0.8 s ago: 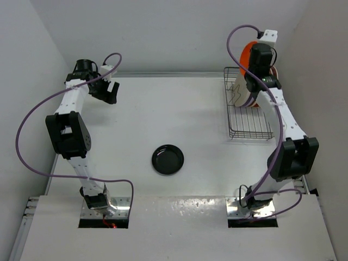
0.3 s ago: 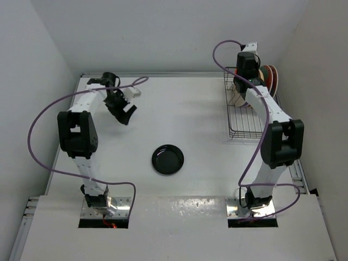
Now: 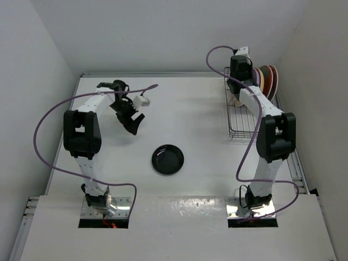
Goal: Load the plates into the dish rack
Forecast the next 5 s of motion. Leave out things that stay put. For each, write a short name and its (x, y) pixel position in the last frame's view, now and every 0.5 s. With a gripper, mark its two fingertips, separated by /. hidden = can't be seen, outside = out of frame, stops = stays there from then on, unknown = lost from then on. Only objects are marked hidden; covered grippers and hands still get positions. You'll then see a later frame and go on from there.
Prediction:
black plate: (167, 159) (167, 159) (167, 159) (167, 159) (167, 159) (164, 164) (176, 117) (217, 86) (231, 87) stops
robot's left gripper: (129, 124)/(136, 134) (139, 127)/(146, 138) (139, 128)/(146, 138) (134, 118)/(142, 130) (117, 123)/(128, 133) (100, 124)/(117, 132) (94, 131)/(112, 134) (91, 121)/(109, 125) stops
robot's right gripper: (252, 76)/(253, 76) (248, 75)/(249, 74) (241, 89)/(243, 88) (221, 87)/(241, 84) (175, 152)/(188, 147) (176, 160)/(177, 159) (181, 131)/(181, 131) (252, 70)/(252, 70) (244, 84)/(245, 84) (234, 87)/(239, 87) (230, 77)/(251, 77)

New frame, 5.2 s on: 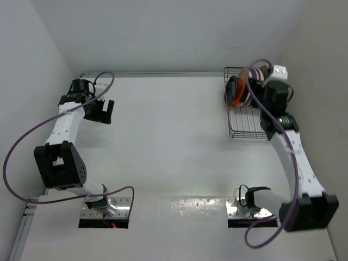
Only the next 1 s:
robot's left gripper: (93, 118)/(111, 122) (98, 119)/(115, 124) (97, 124)/(115, 130)
robot's right gripper: (243, 91)/(266, 95) (239, 145)/(257, 154) (236, 153)/(252, 163)

